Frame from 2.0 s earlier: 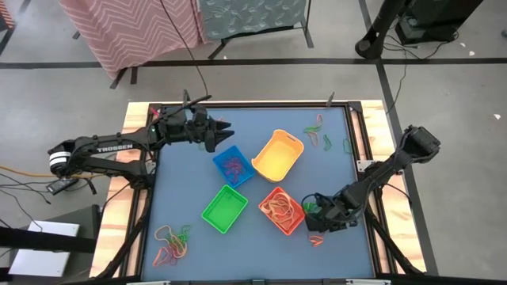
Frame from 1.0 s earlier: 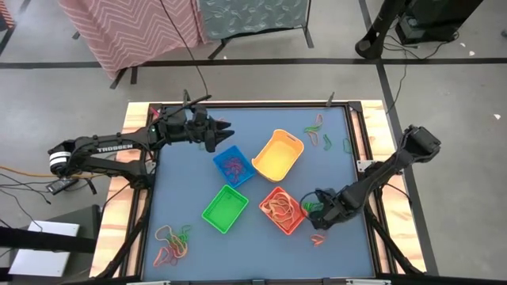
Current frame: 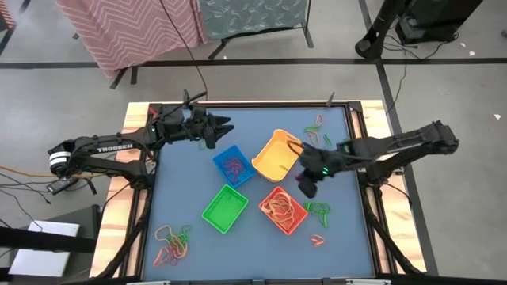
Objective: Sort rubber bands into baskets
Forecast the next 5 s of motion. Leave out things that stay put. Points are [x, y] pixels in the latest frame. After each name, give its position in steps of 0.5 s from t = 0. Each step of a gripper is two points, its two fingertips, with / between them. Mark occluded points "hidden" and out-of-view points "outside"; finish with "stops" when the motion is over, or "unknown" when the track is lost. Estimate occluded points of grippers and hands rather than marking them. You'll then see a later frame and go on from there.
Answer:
robot's left gripper: [231, 119]/[234, 126] [229, 111]/[233, 117] [228, 109]/[232, 115] [227, 108]/[232, 115] [227, 108]/[232, 115] [231, 118]/[234, 126] [231, 147]/[232, 153] [216, 113]/[223, 116] [215, 116]/[222, 120] [211, 120]/[217, 125] [217, 125]/[217, 126]
robot's right gripper: [296, 179]/[296, 179] [242, 166]/[242, 166] [236, 165]/[237, 162] [236, 172]/[238, 160] [241, 167]/[242, 158] [282, 139]/[287, 130] [288, 152]/[293, 142] [281, 157]/[285, 148] [278, 169]/[283, 161] stops

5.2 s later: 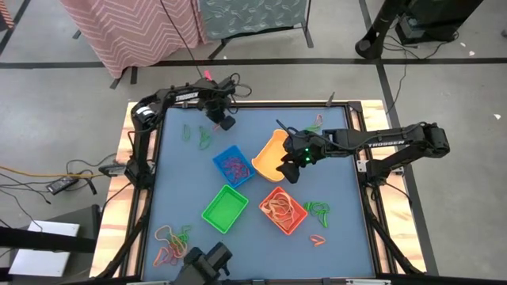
orange rubber band: [217, 126] hidden hidden [230, 211] [227, 218] stops
orange rubber band: [318, 240] [318, 240] [318, 240] [318, 240] [318, 240] [318, 240] hidden hidden hidden [289, 190] [239, 187]
robot's left gripper: [219, 121]/[219, 121] [225, 134]/[225, 134] [223, 201]/[223, 201] [227, 208]/[228, 213] [231, 184]/[233, 192] [230, 124]/[235, 132] [232, 103]/[237, 110] [232, 104]/[237, 112] [227, 96]/[233, 104] [217, 84]/[222, 92] [217, 84]/[222, 91]
robot's right gripper: [277, 170]/[281, 161] [277, 163]/[282, 153] [278, 159]/[283, 148] [279, 162]/[283, 151] [291, 171]/[292, 162] [326, 241]/[330, 231] [315, 249]/[323, 241] [313, 246]/[321, 240] [318, 243]/[319, 243] [293, 195]/[294, 195] [242, 189]/[242, 189]

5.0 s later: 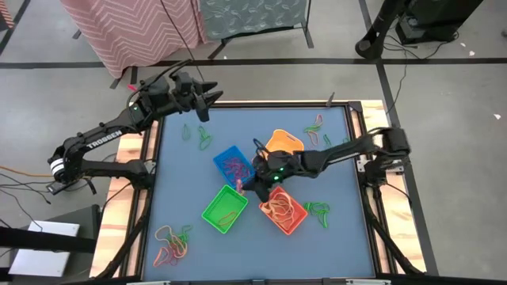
orange rubber band: [239, 187] [230, 205] [227, 212] stops
orange rubber band: [314, 139] [314, 139] [314, 139] hidden hidden [314, 139] [310, 138] [293, 137] [276, 136] [256, 163] [235, 190]
robot's right gripper: [242, 189]/[242, 189] [229, 208]/[230, 207] [234, 208]/[234, 199] [276, 147]/[279, 137] [312, 133]/[320, 131] [307, 138]/[315, 135] [312, 138]/[313, 137] [313, 125]/[314, 125] [275, 139]/[275, 139] [240, 187]/[240, 187] [230, 203]/[230, 202]

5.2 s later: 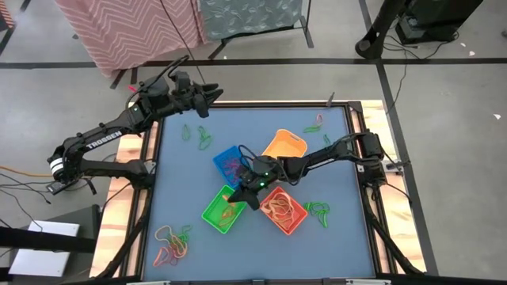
orange rubber band: [319, 120] [319, 120] [319, 120] [319, 120] [319, 120] [319, 120] [313, 122] [283, 132] [258, 149] [240, 178] [225, 201]
robot's right gripper: [228, 203]/[228, 202] [228, 204]/[227, 198] [240, 191]/[237, 180] [302, 116]/[311, 113] [320, 113]/[328, 115] [316, 120]/[323, 121] [321, 119]/[321, 119] [298, 99]/[298, 99] [242, 158]/[242, 158] [230, 201]/[230, 201] [228, 198]/[230, 193]

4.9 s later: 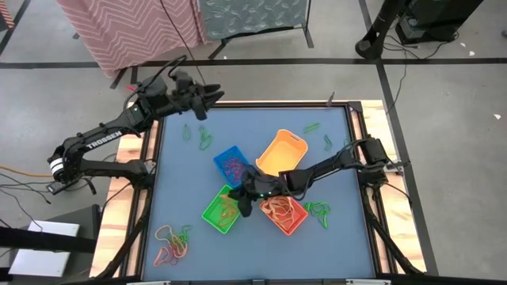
orange rubber band: [161, 256] [161, 256] [161, 256] hidden hidden hidden hidden hidden hidden hidden [218, 206]
robot's left gripper: [220, 86]/[223, 92] [227, 106]/[227, 112] [234, 179]/[234, 188] [183, 240]/[181, 252] [160, 256]/[167, 265] [156, 252]/[165, 259] [159, 247]/[164, 253] [159, 250]/[161, 253] [166, 247]/[166, 247] [178, 225]/[178, 225] [213, 201]/[213, 201]
robot's right gripper: [228, 196]/[230, 193] [230, 201]/[233, 189] [290, 175]/[292, 162] [301, 176]/[305, 167] [296, 183]/[299, 174] [292, 184]/[295, 175] [291, 184]/[294, 175] [291, 183]/[293, 175] [290, 183]/[293, 174] [289, 182]/[292, 174] [286, 181]/[289, 173]

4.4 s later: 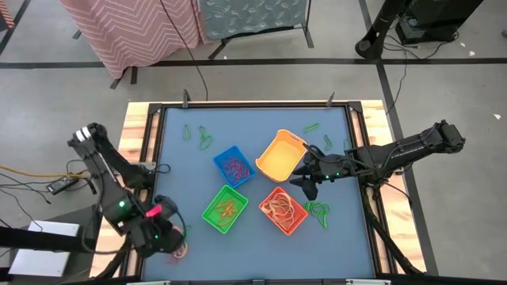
orange rubber band: hidden [218, 206] hidden hidden [232, 208] stops
robot's left gripper: [173, 229]/[173, 229] [209, 204]/[209, 204] [225, 208]/[226, 208] [225, 203]/[228, 208] [213, 209]/[218, 219] [192, 236]/[187, 250] [188, 241]/[180, 253] [187, 241]/[180, 252] [186, 243]/[182, 248] [184, 243]/[182, 246] [186, 245]/[181, 252]
robot's right gripper: [290, 182]/[293, 174] [286, 181]/[289, 173] [286, 181]/[288, 173] [286, 181]/[289, 172] [286, 180]/[289, 172] [286, 180]/[289, 172] [285, 182]/[287, 173] [282, 188]/[285, 179] stops

